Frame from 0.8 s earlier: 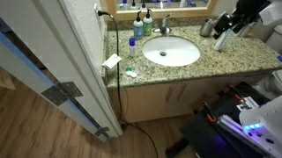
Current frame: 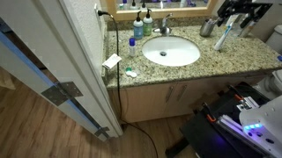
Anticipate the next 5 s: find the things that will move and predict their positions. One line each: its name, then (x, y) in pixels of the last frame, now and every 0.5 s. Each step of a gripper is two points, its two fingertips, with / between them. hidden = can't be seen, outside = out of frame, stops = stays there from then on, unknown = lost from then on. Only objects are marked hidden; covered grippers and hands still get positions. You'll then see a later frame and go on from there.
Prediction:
gripper: (240, 26)/(219, 25) (245, 15)/(224, 12) (237, 2)/outside (233, 3)/(214, 2) (214, 6)/(199, 7) (210, 8)/(196, 10) (198, 10)/(185, 12) (188, 14)/(175, 14) (182, 14)/(170, 13) (178, 16)/(167, 15) (176, 16)/(165, 14)

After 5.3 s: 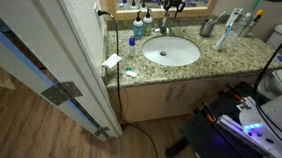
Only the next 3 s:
gripper: (175, 17)/(166, 16) (171, 19)/(167, 18) (171, 21)/(168, 20) (170, 26)/(166, 26) (170, 26)/(167, 26) (178, 23)/(170, 26) (196, 2)/(184, 6)

